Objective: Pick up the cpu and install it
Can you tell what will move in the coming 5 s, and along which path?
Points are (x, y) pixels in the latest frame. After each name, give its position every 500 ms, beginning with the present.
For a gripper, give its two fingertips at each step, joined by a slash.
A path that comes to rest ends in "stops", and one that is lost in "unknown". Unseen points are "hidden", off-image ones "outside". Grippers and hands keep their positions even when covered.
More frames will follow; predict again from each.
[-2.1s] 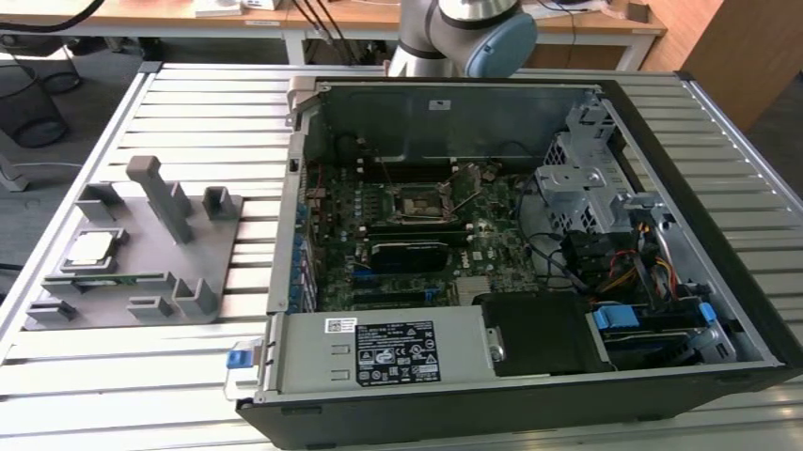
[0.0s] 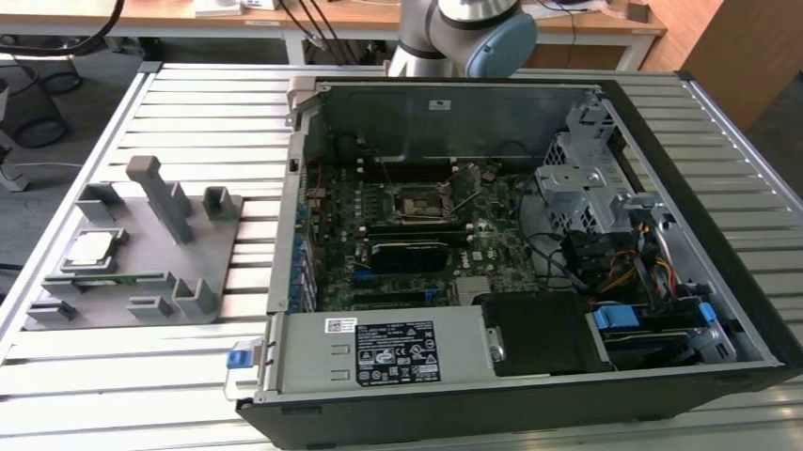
gripper: (17, 175)/(16, 175) (22, 178)/(20, 178) (35, 183)/(16, 182) (48, 188)/(12, 186) (56, 192)/(11, 190) (60, 196)/(15, 195) (64, 201)/(19, 199) (68, 205)/(24, 203) (73, 208)/(30, 207) (77, 212)/(34, 210) (80, 215)/(38, 213)

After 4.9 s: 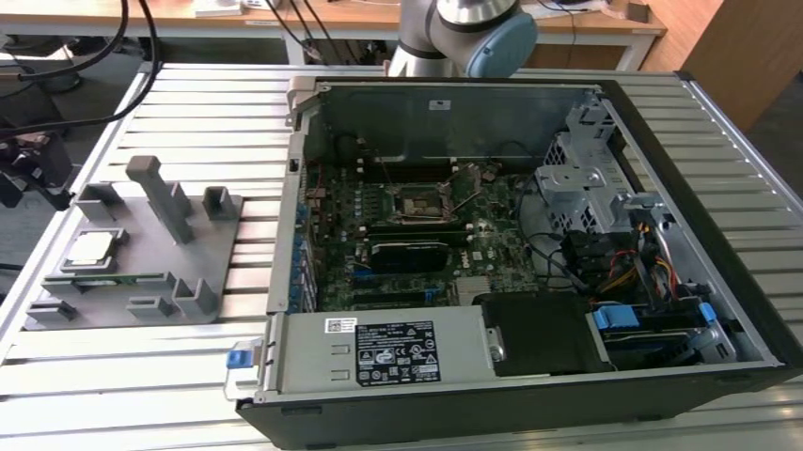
gripper: (79, 215)/(37, 213) (82, 218)/(40, 216) (84, 219)/(42, 218) (87, 223)/(46, 222) (91, 226)/(49, 226) (93, 229)/(52, 229) (96, 232)/(56, 231) (98, 233)/(58, 232) (102, 235)/(62, 235) (106, 239)/(66, 239) (109, 243)/(70, 243)

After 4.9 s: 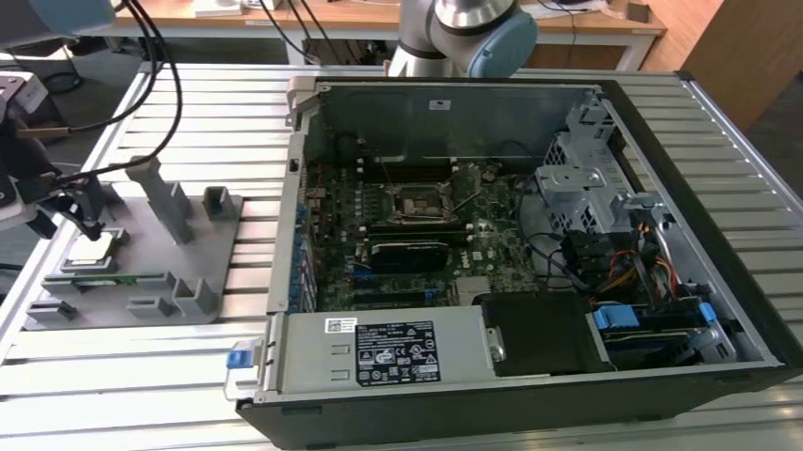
gripper: (109, 242)/(69, 242) (113, 245)/(74, 245) (115, 247)/(76, 247) (119, 250)/(75, 250) (121, 251)/(78, 252) (122, 253)/(79, 253) (124, 254)/(81, 254) stops

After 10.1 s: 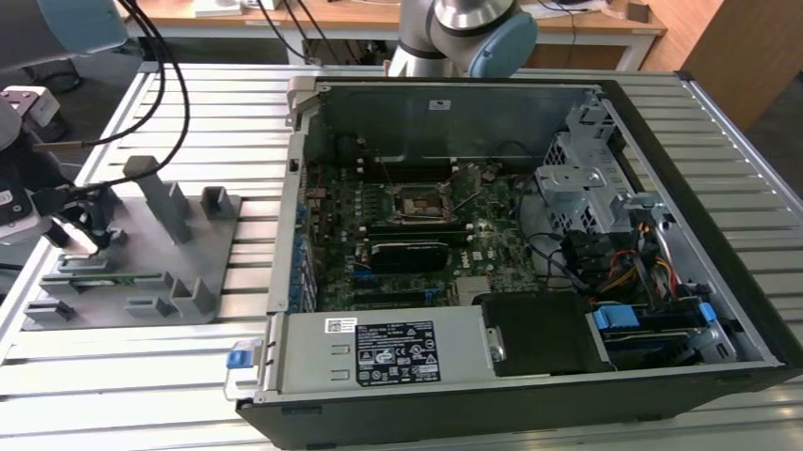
silver square CPU: (80, 242) (79, 240) (78, 239) (77, 238) (75, 235) (72, 233) (69, 230) (66, 228) (64, 225) stops
gripper: (116, 251)/(82, 251) (114, 249)/(80, 249) (114, 249)/(80, 249) (113, 248)/(79, 248) (111, 245)/(77, 246) (108, 242)/(74, 242) (106, 240)/(71, 240) (103, 237)/(68, 237) (101, 234)/(65, 234) stops

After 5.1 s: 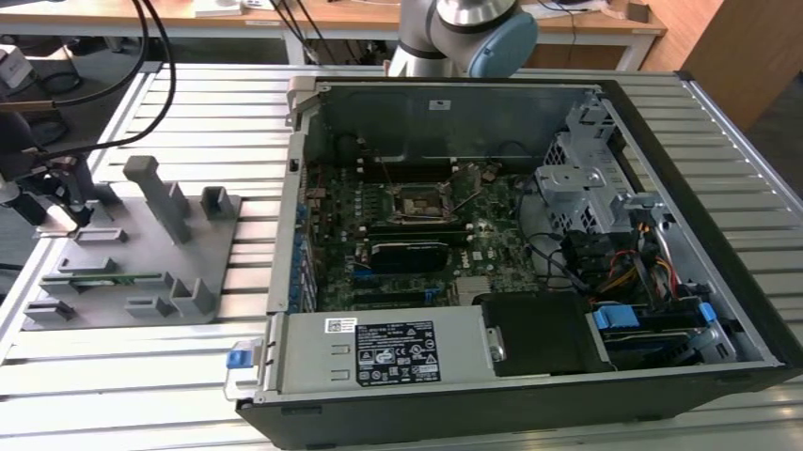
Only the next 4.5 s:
silver square CPU: (60, 220) (60, 220) (59, 220) (56, 218) (54, 215) (51, 213) (49, 210) (46, 208) (43, 206) (40, 203)
gripper: (97, 230)/(61, 230) (97, 230)/(61, 230) (97, 229)/(60, 229) (95, 227)/(58, 227) (93, 225)/(56, 225) (91, 222)/(54, 222) (89, 220)/(52, 220) (87, 218)/(50, 218) (85, 215)/(47, 215) (82, 212)/(44, 212)

